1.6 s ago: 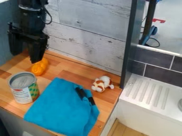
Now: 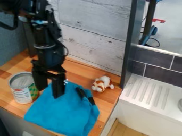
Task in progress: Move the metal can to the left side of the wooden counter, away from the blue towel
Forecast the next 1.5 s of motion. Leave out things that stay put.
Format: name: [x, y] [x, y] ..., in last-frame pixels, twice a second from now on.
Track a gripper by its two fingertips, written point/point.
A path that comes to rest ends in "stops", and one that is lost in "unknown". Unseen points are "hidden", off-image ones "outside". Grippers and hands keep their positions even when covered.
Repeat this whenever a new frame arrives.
metal can with white and green label: [24, 88] [21, 86] [7, 76] [1, 70]
black robot gripper: [42, 90]/[57, 98] [29, 95]/[45, 99] [9, 83]/[23, 88] [0, 75]/[9, 80]

